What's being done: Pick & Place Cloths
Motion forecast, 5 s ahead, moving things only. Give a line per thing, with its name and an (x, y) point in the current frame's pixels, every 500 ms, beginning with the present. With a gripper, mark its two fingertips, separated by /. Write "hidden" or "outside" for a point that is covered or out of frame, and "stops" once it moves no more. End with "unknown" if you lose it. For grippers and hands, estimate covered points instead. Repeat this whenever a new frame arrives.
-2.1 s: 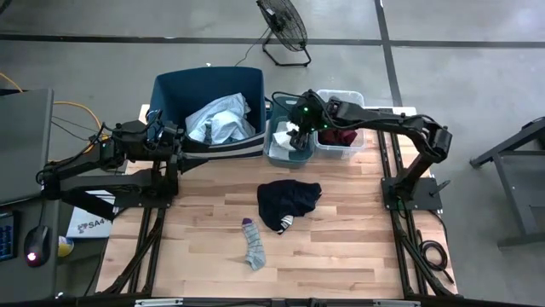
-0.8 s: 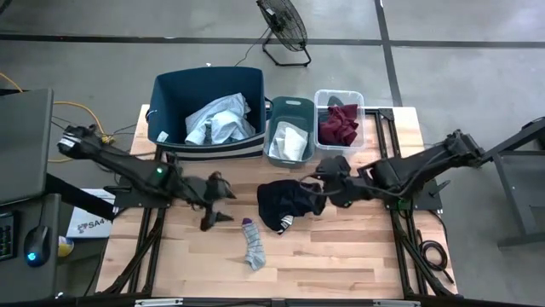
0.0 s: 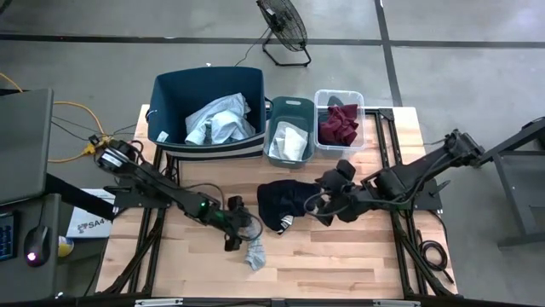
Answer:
gray sock with purple trim: (253, 244) (254, 241) (250, 240) (266, 220) (273, 202) (273, 193) (272, 191) (271, 189) (276, 169) (281, 150) (284, 140)
robot's left gripper: (250, 219)/(249, 238) (249, 218)/(251, 231) (251, 226)/(251, 227) (260, 210)/(260, 210) (265, 194)/(265, 194) (267, 187)/(267, 187) (266, 186)/(267, 189) (254, 172)/(256, 191) (220, 166)/(218, 190) (214, 176)/(210, 198) (203, 171)/(198, 191)
robot's right gripper: (309, 196)/(316, 182) (312, 201)/(318, 185) (307, 204)/(313, 189) (288, 217)/(294, 202) (274, 209)/(279, 193) (271, 201)/(275, 190) (273, 195)/(273, 195) (272, 192)/(272, 192) (271, 185)/(271, 185) (282, 159)/(282, 159) (300, 139)/(300, 139)

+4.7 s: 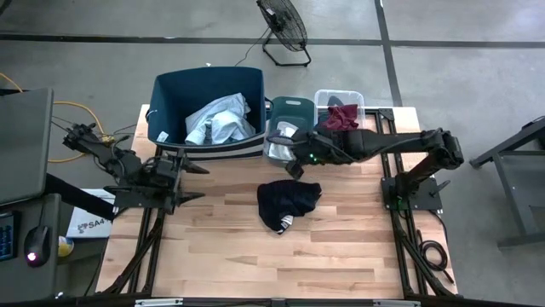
robot's left gripper: (210, 174)/(205, 195) (201, 172)/(196, 191) (205, 179)/(199, 197) (211, 187)/(205, 204) stops
robot's right gripper: (292, 149)/(292, 149) (302, 128)/(302, 128) (295, 131)/(295, 131) (292, 131)/(292, 131) (290, 132)/(293, 130) (292, 143)/(301, 139) (293, 170)/(301, 163) (290, 186)/(298, 178) (282, 202)/(290, 188) (282, 204)/(294, 193) (288, 209)/(292, 207)

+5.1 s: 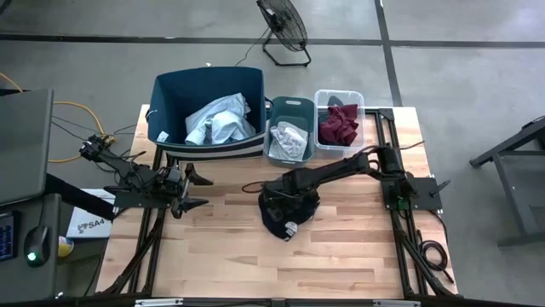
navy garment with striped band: (288, 211) (303, 196) (321, 142) (334, 108) (337, 110) (335, 118) (335, 121) stops
robot's right gripper: (290, 211)/(291, 210) (299, 197)/(300, 196) (329, 148)/(330, 147) (348, 106)/(349, 105) (345, 113)/(345, 112) (336, 123)/(336, 122) (335, 129)/(335, 128) (334, 136)/(334, 135) (334, 137)/(336, 131) (334, 130)/(341, 116) (326, 135)/(330, 123)

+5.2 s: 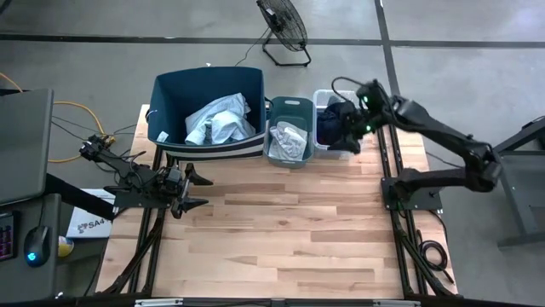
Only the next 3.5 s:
robot's right gripper: (327, 147)/(328, 135) (319, 177)/(316, 164) (333, 179)/(327, 167) (335, 185)/(329, 171) (338, 188)/(331, 174) (336, 195)/(331, 181) stops

